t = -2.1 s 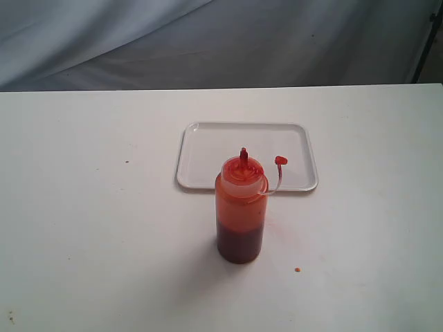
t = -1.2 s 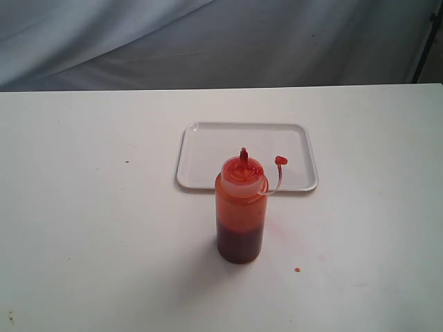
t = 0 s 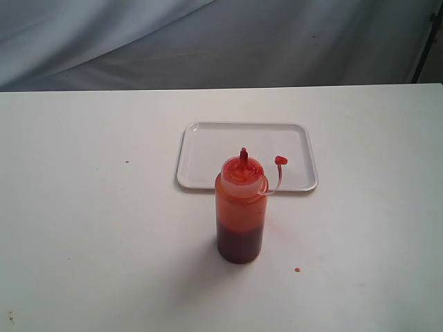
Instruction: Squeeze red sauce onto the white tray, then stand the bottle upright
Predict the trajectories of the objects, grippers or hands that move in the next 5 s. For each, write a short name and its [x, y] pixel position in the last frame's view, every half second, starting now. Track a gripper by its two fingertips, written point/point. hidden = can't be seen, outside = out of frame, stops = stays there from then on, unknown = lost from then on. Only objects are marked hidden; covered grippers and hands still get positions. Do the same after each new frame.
robot's left gripper: outside outside outside [22, 32]/[22, 32] [130, 159]/[130, 159] [172, 219]/[173, 221] [170, 165]/[198, 196] [172, 171]/[203, 223] [197, 205]/[224, 253] [195, 200]/[218, 250] [191, 196]/[210, 247]

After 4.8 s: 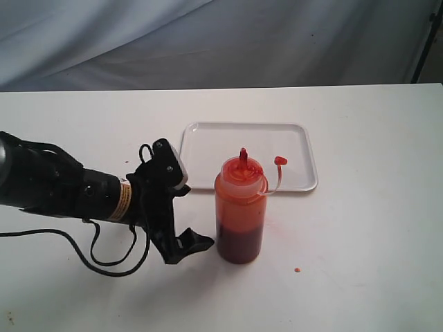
red sauce squeeze bottle: [240, 211] [240, 211] [240, 211] [240, 211] [240, 211] [240, 211] [240, 211] [247, 209] [251, 207] [244, 196] [226, 170]
robot's left gripper: [190, 193]/[211, 243] [193, 197]/[213, 247] [211, 203]/[228, 256] [228, 211]/[241, 266] [234, 200]/[250, 254] [236, 195]/[253, 247] [245, 199]/[262, 253] [248, 201]/[267, 251] [256, 209]/[269, 246] [245, 197]/[258, 234] [216, 170]/[231, 206]

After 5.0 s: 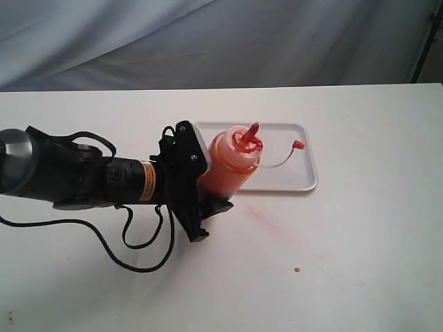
red sauce squeeze bottle: [226, 170] [216, 152] [207, 133] [201, 129] [194, 135] [192, 135] [187, 132] [187, 119] [184, 105] [176, 87] [175, 82]
robot's left gripper: [216, 170]/[231, 206] [210, 135]/[226, 172] [186, 123]/[198, 161] [181, 125]/[190, 163] [165, 125]/[173, 160] [165, 128]/[172, 161] [157, 112]/[157, 147] [161, 99]/[161, 136] [154, 86]/[154, 125] [154, 49]/[145, 89] [162, 49]/[148, 88]
robot's right gripper: outside outside outside outside outside [340, 178]/[340, 178] [272, 93]/[309, 57] [264, 143]/[291, 106] [261, 137]/[287, 99] [251, 127]/[279, 90] [245, 124]/[278, 88]

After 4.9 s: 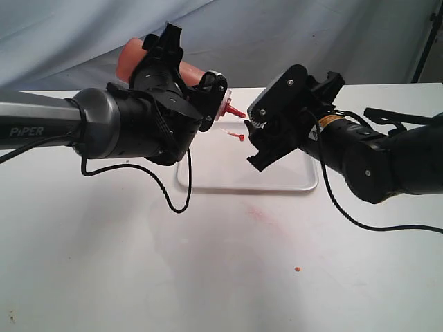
red sauce squeeze bottle: [174, 80] [179, 90] [182, 97] [184, 98] [189, 100] [195, 103] [199, 107] [201, 109] stops
robot's left gripper: [158, 48]/[145, 87] [169, 62]/[153, 99] [168, 65]/[151, 102] [170, 70]/[155, 107] [169, 72]/[157, 111] [174, 74]/[163, 114] [174, 80]/[163, 119] [173, 83]/[162, 123] [178, 84]/[166, 123] stops
robot's right gripper: [248, 122]/[280, 88] [232, 149]/[265, 101] [213, 147]/[248, 100] [210, 146]/[245, 99] [198, 152]/[232, 105] [202, 138]/[235, 90] [196, 140]/[224, 91] [193, 150]/[220, 102] [199, 136]/[222, 99] stops

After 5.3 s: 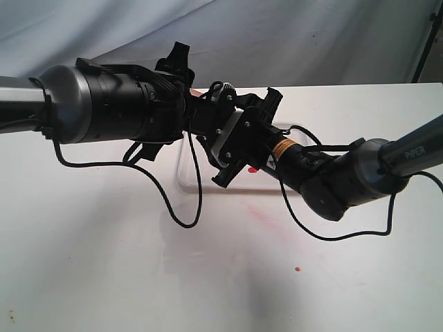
red sauce squeeze bottle: [202, 109] [206, 109] [206, 109] [207, 108] [208, 108] [209, 107] [208, 106] [201, 105] [195, 103] [193, 102] [191, 103]
robot's left gripper: [179, 84]/[167, 123] [183, 84]/[171, 123] [184, 83]/[172, 123] [185, 83]/[174, 123] [186, 81]/[173, 120] [188, 79]/[175, 118] [190, 79]/[176, 118] [184, 77]/[170, 116] [177, 75]/[162, 113] stops
robot's right gripper: [199, 136]/[223, 98] [198, 147]/[231, 96] [197, 153]/[232, 103] [218, 149]/[255, 99] [244, 134]/[265, 91] [242, 130]/[262, 94] [207, 137]/[224, 97] [202, 130]/[221, 89] [194, 134]/[216, 90] [193, 138]/[216, 88] [185, 135]/[212, 88]

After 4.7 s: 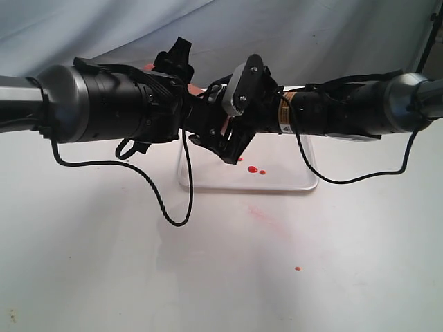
red sauce squeeze bottle: [193, 102] [190, 103] [188, 105] [189, 105] [197, 104] [206, 102] [208, 101] [210, 103] [210, 104] [206, 100] [199, 98]
robot's left gripper: [177, 75]/[162, 113] [174, 77]/[159, 115] [174, 78]/[157, 115] [173, 79]/[156, 116] [187, 77]/[170, 114] [193, 75]/[176, 113] [199, 75]/[182, 112] [199, 75]/[181, 112] [198, 75]/[181, 112] [195, 73]/[177, 111] [186, 70]/[169, 108]
robot's right gripper: [192, 138]/[215, 88] [183, 137]/[209, 90] [186, 143]/[210, 95] [185, 146]/[209, 98] [198, 141]/[220, 94] [227, 128]/[241, 90] [199, 135]/[210, 102] [199, 133]/[207, 107] [199, 133]/[206, 107] [197, 135]/[208, 105] [202, 117]/[216, 87]

